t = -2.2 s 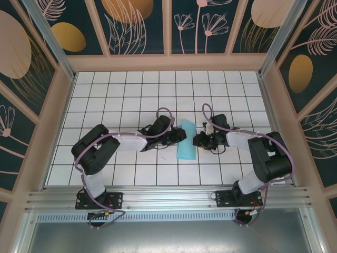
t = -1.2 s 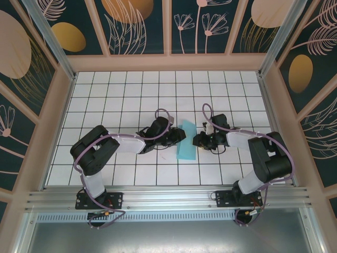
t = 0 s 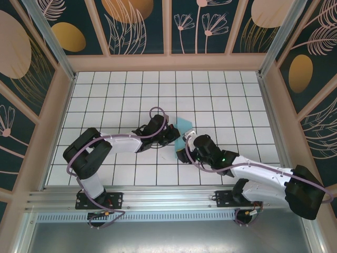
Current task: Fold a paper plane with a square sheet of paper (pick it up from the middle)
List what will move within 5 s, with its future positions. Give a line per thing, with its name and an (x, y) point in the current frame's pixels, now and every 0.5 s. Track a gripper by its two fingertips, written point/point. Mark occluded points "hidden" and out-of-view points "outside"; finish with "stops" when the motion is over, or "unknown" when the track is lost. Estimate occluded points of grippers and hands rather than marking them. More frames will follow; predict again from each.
robot's left gripper: (179, 135)/(179, 134) (179, 134)/(180, 134) (179, 135)/(180, 134) (177, 136)/(180, 134) (166, 131)/(173, 128) (171, 140)/(172, 139) (175, 144)/(176, 144) (175, 144)/(175, 143) (174, 145)/(175, 145) (177, 149)/(178, 149) (177, 150)/(177, 149)
robot's right gripper: (178, 151)/(186, 145) (175, 153)/(184, 146) (178, 148)/(182, 145) (182, 145)/(182, 145) (179, 144)/(179, 144) (183, 144)/(183, 144) stops

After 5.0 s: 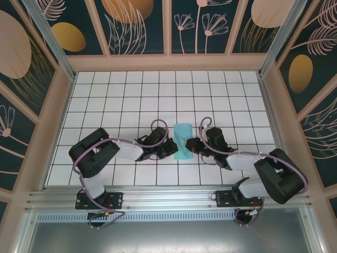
light blue folded paper: (183, 141) (184, 141) (184, 141) (184, 140) (185, 139) (185, 139) (185, 139) (185, 139) (185, 139) (185, 139) (172, 135)
robot's left gripper: (177, 150)/(177, 149) (178, 149)/(178, 149) (178, 148)/(178, 148) (178, 148)/(178, 148) (178, 148)/(179, 148) (179, 148)/(180, 148) (182, 145)/(183, 145) (183, 144)/(184, 143) (184, 143)/(185, 143) (181, 144)/(182, 143) (150, 131)/(151, 130)
robot's right gripper: (185, 143)/(185, 143) (187, 144)/(187, 144) (189, 144)/(189, 144) (187, 141)/(187, 141) (185, 141)/(187, 142) (185, 143)/(189, 143) (185, 147)/(190, 146) (183, 150)/(190, 146) (188, 147)/(190, 146) (187, 146)/(187, 146) (169, 131)/(169, 131)

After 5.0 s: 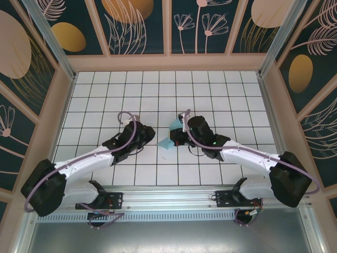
light blue folded paper: (173, 135) (161, 139) (160, 141) (160, 141) (162, 140) (163, 139) (163, 138) (166, 137) (170, 136) stops
robot's left gripper: (152, 132)/(153, 131) (145, 136)/(147, 135) (150, 145)/(151, 145) (154, 150)/(154, 150) (157, 151)/(157, 151) (158, 150)/(158, 149) (158, 149)/(159, 149) (159, 148)/(159, 148) (165, 146)/(165, 146) stops
robot's right gripper: (170, 133)/(170, 133) (164, 140)/(164, 140) (160, 149)/(160, 149) (161, 146)/(161, 146) (164, 146)/(164, 146) (166, 144)/(166, 144) (166, 140)/(166, 140) (169, 143)/(169, 143) (174, 147)/(174, 147) (176, 140)/(176, 140) (179, 140)/(179, 140)

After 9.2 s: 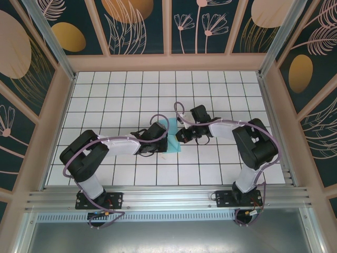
light blue folded paper: (169, 135) (169, 136) (169, 136) (168, 137) (168, 140) (167, 142) (168, 142) (169, 142) stops
robot's left gripper: (164, 146)/(165, 146) (163, 146)/(165, 146) (158, 142)/(161, 142) (151, 144)/(152, 144) (147, 146)/(148, 145) (148, 149)/(150, 148) (154, 153)/(155, 152) (155, 152)/(156, 152) (156, 150)/(157, 150) stops
robot's right gripper: (176, 138)/(176, 138) (175, 137)/(175, 137) (173, 144)/(173, 144) (167, 142)/(167, 142) (161, 137)/(161, 137) (163, 147)/(163, 147) (162, 148)/(162, 148) (165, 148)/(165, 148) (168, 144)/(168, 144) (171, 144)/(171, 144) (172, 143)/(172, 143)

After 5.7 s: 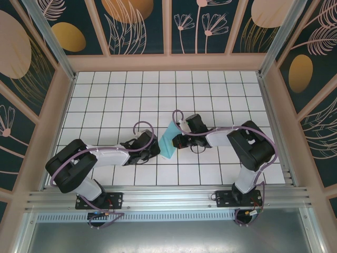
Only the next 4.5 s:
robot's left gripper: (156, 150)/(157, 149) (156, 150)/(157, 149) (156, 150)/(157, 149) (156, 149)/(157, 149) (156, 149)/(157, 149) (154, 144)/(157, 143) (166, 140)/(167, 140) (168, 143)/(169, 142) (166, 145)/(167, 144) (165, 144)/(166, 143)

